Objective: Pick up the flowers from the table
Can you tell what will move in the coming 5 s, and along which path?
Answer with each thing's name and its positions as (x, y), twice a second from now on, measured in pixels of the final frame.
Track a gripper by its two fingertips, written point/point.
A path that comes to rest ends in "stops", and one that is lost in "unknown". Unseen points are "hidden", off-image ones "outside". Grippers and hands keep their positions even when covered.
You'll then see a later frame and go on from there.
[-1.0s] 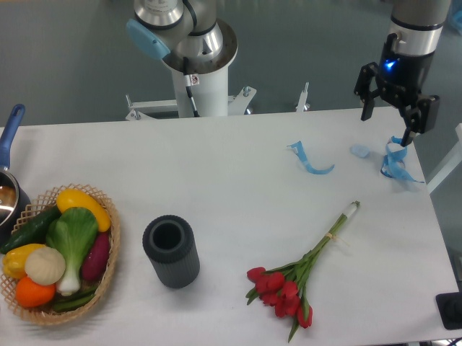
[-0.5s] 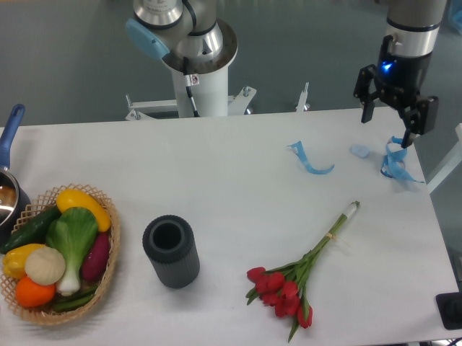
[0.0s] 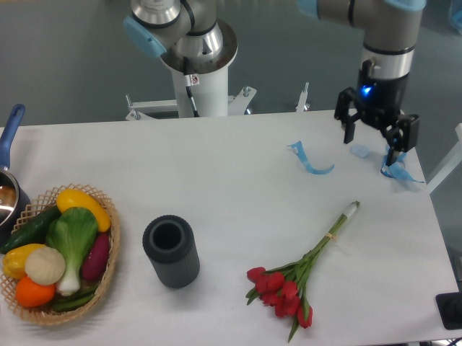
bouquet of red tulips: (300, 273) (300, 273) (300, 273) (300, 273) (300, 273) (300, 273) (300, 273) (297, 271) (297, 269) (297, 265) (259, 257)
gripper: (390, 161)/(351, 142) (360, 188)/(320, 168) (350, 224)/(313, 201) (336, 243)/(303, 219) (340, 262)/(306, 240) (324, 270)/(292, 247) (319, 270)/(287, 247) (313, 268)/(292, 252) (309, 263)/(302, 257) (313, 255)/(309, 252) (283, 243)/(276, 240)

